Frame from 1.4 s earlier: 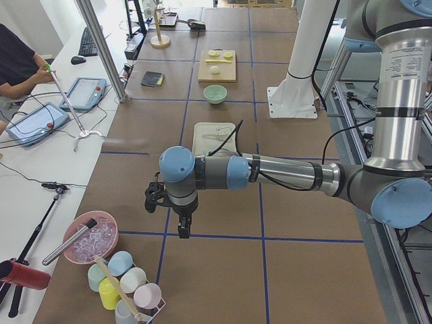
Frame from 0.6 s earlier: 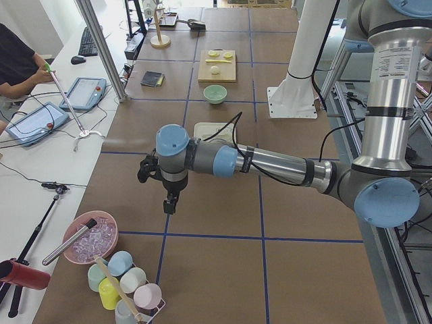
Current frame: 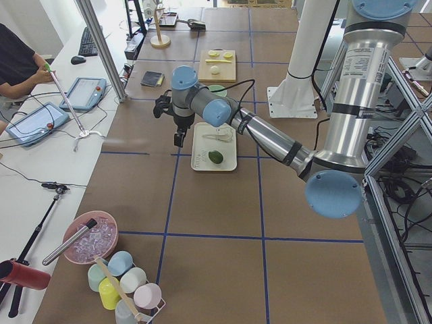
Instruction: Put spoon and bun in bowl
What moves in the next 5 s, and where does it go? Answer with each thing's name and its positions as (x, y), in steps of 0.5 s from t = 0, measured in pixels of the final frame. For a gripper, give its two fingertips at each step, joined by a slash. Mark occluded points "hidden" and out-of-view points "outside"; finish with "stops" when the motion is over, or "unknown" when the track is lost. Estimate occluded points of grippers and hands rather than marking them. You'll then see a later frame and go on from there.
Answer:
white spoon: (217, 137) (217, 137) (217, 137) (217, 137) (217, 137) (217, 137) (217, 136) (215, 129) (212, 115) (212, 107) (213, 98)
robot's left gripper: (180, 148)/(187, 131) (193, 137)/(197, 121) (202, 136)/(204, 122) (205, 140)/(207, 127) (208, 140)/(210, 129) (209, 140)/(211, 131) (210, 138)/(210, 134) (210, 132)/(211, 129) (204, 115)/(204, 113) (200, 97)/(199, 94) (200, 93)/(199, 91)
robot's right gripper: (209, 1)/outside (204, 5)/(205, 0) (202, 12)/(203, 9) (204, 20)/(206, 17) (203, 29)/(205, 25) (202, 31)/(205, 27) (202, 31)/(205, 28) (203, 32)/(205, 29) (204, 44)/(207, 40) (210, 62)/(212, 55) (214, 70)/(215, 63)

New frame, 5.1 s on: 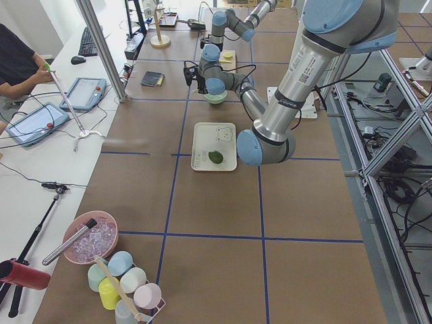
robot's left gripper: (200, 93)/(199, 90) (202, 93)/(201, 90) (201, 93)/(200, 90) (202, 91)/(201, 89) (205, 94)/(202, 85) (207, 96)/(204, 82) (193, 102)/(194, 88) (178, 117)/(182, 103) (166, 137)/(174, 125) (160, 147)/(170, 135) (157, 160)/(168, 147)
robot's right gripper: (214, 71)/(216, 63) (215, 71)/(216, 66) (215, 70)/(215, 68) (214, 66)/(214, 65) (213, 64)/(213, 64) (209, 66)/(209, 65) (208, 75)/(208, 75) (212, 86)/(212, 85) (212, 88)/(213, 83) (212, 88)/(212, 81) (210, 80)/(211, 74)

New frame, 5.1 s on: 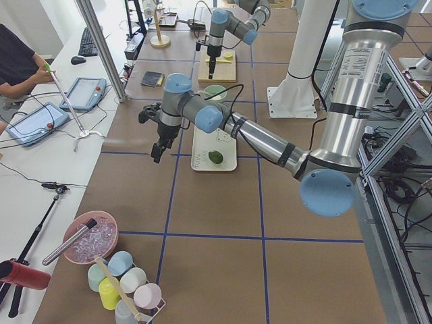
robot's left gripper: (158, 166)/(169, 152) (165, 189)/(177, 172) (169, 198)/(181, 180) (169, 201)/(181, 183) (183, 223)/(192, 202) (195, 236)/(201, 212) stops
robot's right gripper: (210, 76)/(210, 69) (207, 56)/(206, 49) (205, 37)/(203, 30) (208, 19)/(205, 12) (213, 6)/(210, 0) (214, 4)/outside (215, 2)/outside (218, 1)/outside stops

